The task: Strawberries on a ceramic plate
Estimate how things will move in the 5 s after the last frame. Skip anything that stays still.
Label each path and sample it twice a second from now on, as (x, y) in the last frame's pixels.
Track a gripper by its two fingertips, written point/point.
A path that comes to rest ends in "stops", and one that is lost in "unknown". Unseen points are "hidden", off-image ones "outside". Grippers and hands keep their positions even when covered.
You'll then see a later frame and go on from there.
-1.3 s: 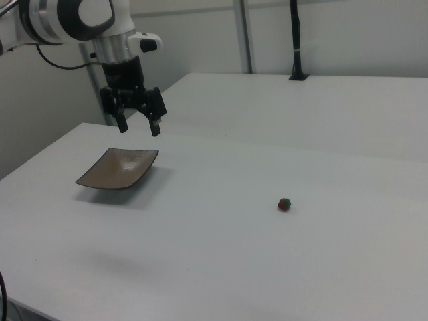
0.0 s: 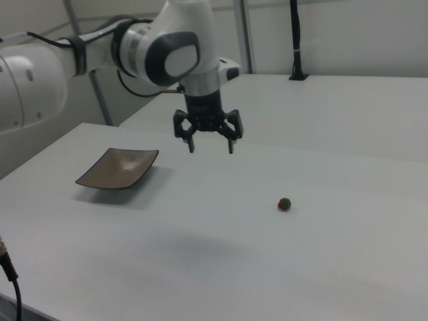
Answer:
small red and green strawberry: (284, 205) (284, 205) (284, 205) (285, 203) (285, 200) (286, 198) (260, 167) (197, 140) (158, 137) (121, 136) (122, 151)
black two-finger gripper: (192, 152)/(231, 153) (223, 171)/(261, 171) (254, 190)/(290, 189) (268, 198)/(299, 196) (274, 198)/(296, 197) (279, 199)/(293, 197) (255, 170)/(268, 167) (191, 142)/(205, 140) (152, 138)/(165, 137) (116, 137)/(128, 137) (117, 152)/(127, 153)

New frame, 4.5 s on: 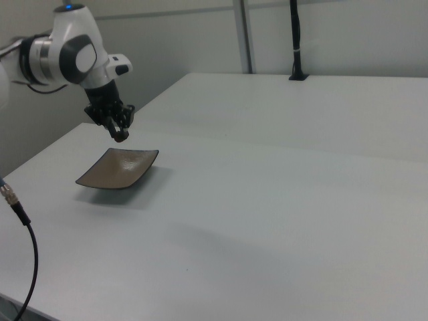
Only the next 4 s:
small red and green strawberry: (120, 136) (122, 152) (120, 163) (116, 172) stops
black two-finger gripper: (114, 137)/(126, 137) (118, 153)/(127, 154) (113, 158)/(129, 160) (107, 159)/(131, 163) (104, 148)/(131, 152) (107, 138)/(135, 143) (114, 132)/(143, 139) (119, 127)/(149, 136) (119, 126)/(151, 132)

